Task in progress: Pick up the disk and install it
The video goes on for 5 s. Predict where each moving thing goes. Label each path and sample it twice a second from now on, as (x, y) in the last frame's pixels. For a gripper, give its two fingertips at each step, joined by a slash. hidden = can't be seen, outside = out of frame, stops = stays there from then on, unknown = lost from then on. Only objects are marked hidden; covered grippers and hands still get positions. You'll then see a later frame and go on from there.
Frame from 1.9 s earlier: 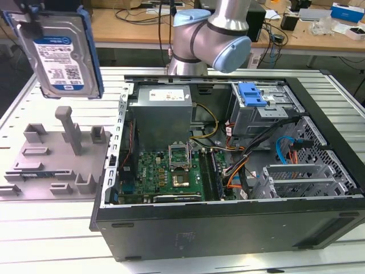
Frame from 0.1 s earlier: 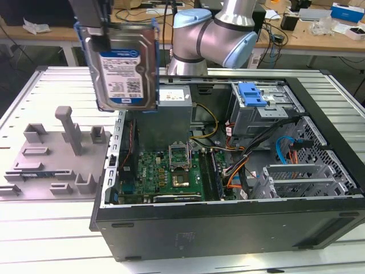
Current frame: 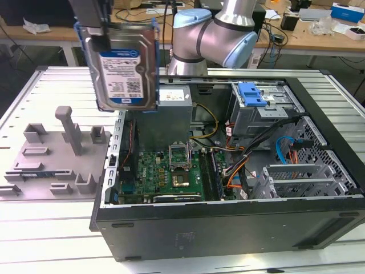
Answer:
hard disk in blue caddy: (121, 68) (146, 73) (167, 77) (186, 82) (205, 87) (224, 91) (229, 92) (233, 94) (237, 95) stops
gripper: (114, 43)/(111, 50) (137, 47)/(136, 55) (156, 51)/(156, 59) (172, 54)/(173, 63) (193, 59)/(194, 68) (213, 63)/(216, 73) (225, 66)/(228, 76) stops

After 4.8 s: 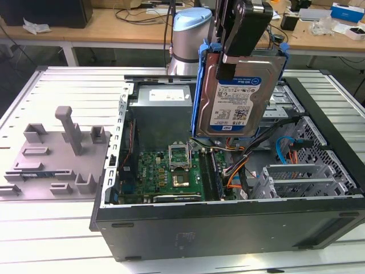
hard disk in blue caddy: (237, 95) (238, 96) (242, 99) (250, 106) (267, 112) (281, 116) (298, 118) (317, 120) (322, 120) (328, 120) (331, 121)
gripper: (225, 66)/(228, 76) (225, 66)/(228, 76) (227, 71)/(231, 81) (236, 78)/(241, 90) (254, 82)/(260, 94) (271, 86)/(279, 99) (294, 89)/(303, 102) (309, 91)/(318, 103) (321, 91)/(331, 104) (325, 92)/(336, 104) (325, 92)/(336, 104)

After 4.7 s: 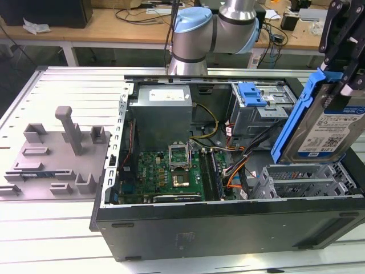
hard disk in blue caddy: (331, 120) (331, 121) (330, 122) (330, 123) (330, 124) (329, 125) (329, 126) (328, 127) (328, 128) stops
gripper: (325, 92)/(336, 104) (325, 92)/(336, 104) (325, 92)/(336, 105) (324, 94)/(336, 107) (324, 95)/(335, 108) (323, 97)/(334, 109) (322, 98)/(333, 111) (322, 99)/(333, 112) (321, 101)/(332, 113) stops

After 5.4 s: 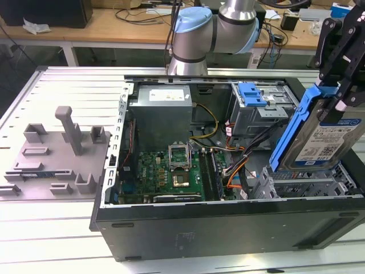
hard disk in blue caddy: (326, 132) (326, 134) (325, 135) (324, 137) (323, 139) (322, 140) (321, 142) (320, 144) (319, 146) (319, 147) (318, 149)
gripper: (320, 105)/(331, 118) (320, 107)/(330, 119) (319, 108)/(330, 121) (318, 111)/(328, 123) (318, 112)/(327, 125) (317, 114)/(326, 127) (316, 116)/(325, 129) (315, 118)/(324, 131) (314, 120)/(323, 133) (313, 122)/(323, 135) (313, 124)/(322, 137)

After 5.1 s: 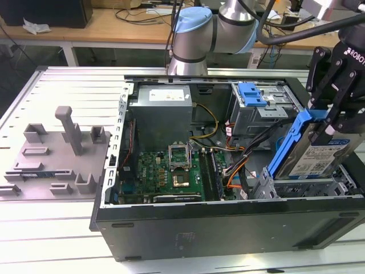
hard disk in blue caddy: (318, 150) (317, 152) (315, 154) (298, 178) (287, 193) stops
gripper: (313, 125)/(322, 138) (312, 128)/(321, 141) (311, 132)/(320, 145) (311, 135)/(320, 149) (309, 133)/(323, 154) (309, 133)/(323, 154) (309, 133)/(323, 154) (309, 133)/(323, 154) (305, 126)/(318, 145) (302, 117)/(315, 133) (327, 116)/(342, 132)

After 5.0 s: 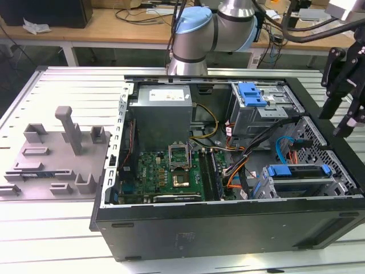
gripper: (327, 116)/(342, 132) (331, 116)/(347, 130) (333, 115)/(349, 129) (329, 118)/(342, 132) (317, 117)/(329, 130) (316, 118)/(328, 131) (313, 122)/(324, 134) (312, 129)/(318, 135) (311, 132)/(316, 138) (308, 136)/(313, 142) (306, 137)/(311, 143)

